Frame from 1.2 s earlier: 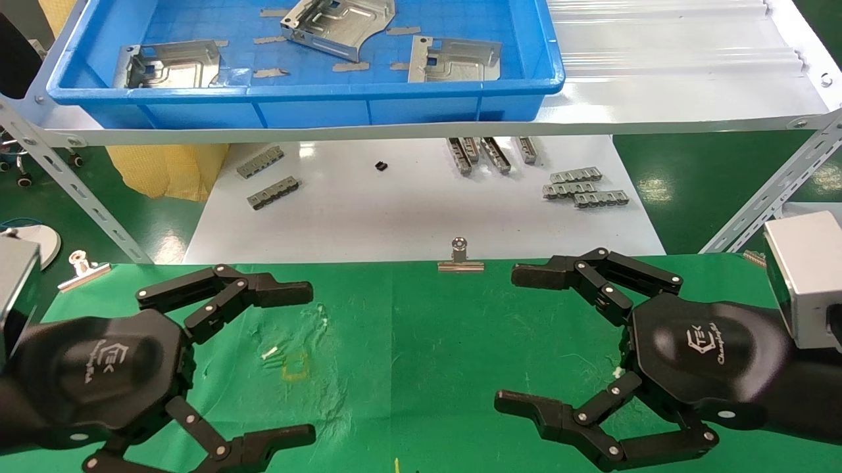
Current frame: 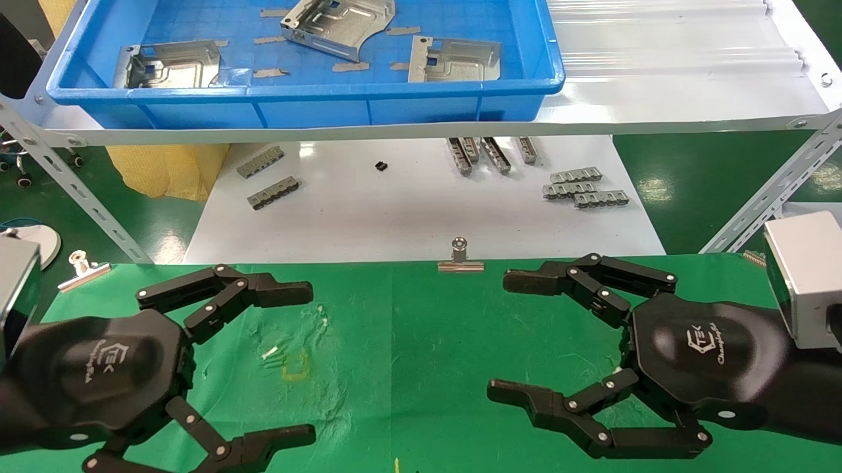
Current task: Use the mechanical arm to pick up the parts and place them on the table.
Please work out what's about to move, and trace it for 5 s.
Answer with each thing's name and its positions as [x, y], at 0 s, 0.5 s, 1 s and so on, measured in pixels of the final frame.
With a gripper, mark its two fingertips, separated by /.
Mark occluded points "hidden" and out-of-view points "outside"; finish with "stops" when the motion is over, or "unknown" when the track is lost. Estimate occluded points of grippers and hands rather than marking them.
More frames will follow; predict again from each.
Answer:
stamped metal plate: [339, 22] [339, 22] [339, 22] [339, 22] [339, 22] [339, 22] [337, 4] [347, 0] [324, 126] [297, 280] [288, 376]
robot's left gripper: [309, 419]/[308, 304] [311, 376]/[307, 264] [327, 38]/outside outside [334, 10]/outside [333, 10]/outside outside outside [322, 79]/[319, 68] [307, 270]/[307, 260] [302, 335]/[304, 326]
robot's right gripper: [541, 378]/[545, 291] [530, 357]/[534, 303] [526, 337]/[527, 320] [526, 331]/[526, 326] [526, 333]/[526, 324] [528, 348]/[530, 310] [537, 371]/[541, 294] [545, 383]/[548, 288] stops

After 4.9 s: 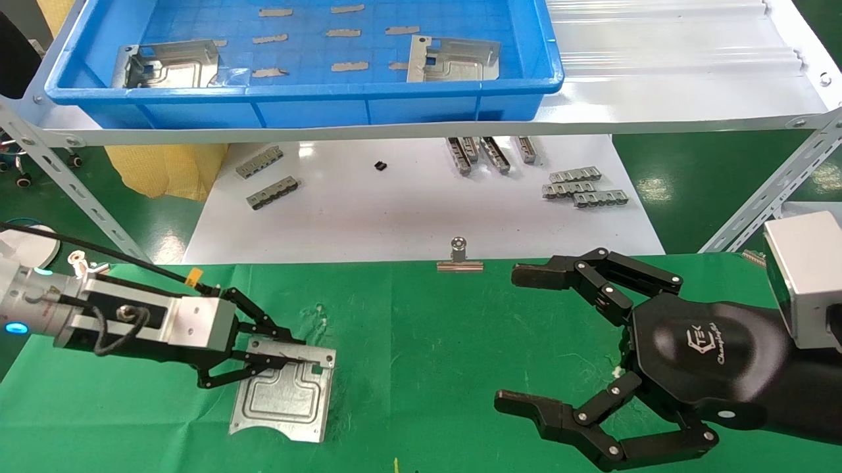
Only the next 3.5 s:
stamped metal plate: [286, 389] [293, 358] stops
robot's left gripper: [301, 337]/[303, 328] [305, 325]/[306, 314] [307, 307]/[303, 280] [307, 314]/[299, 264] [313, 314]/[301, 252] [315, 321]/[302, 250] [312, 353]/[303, 266] [309, 424]/[309, 306]

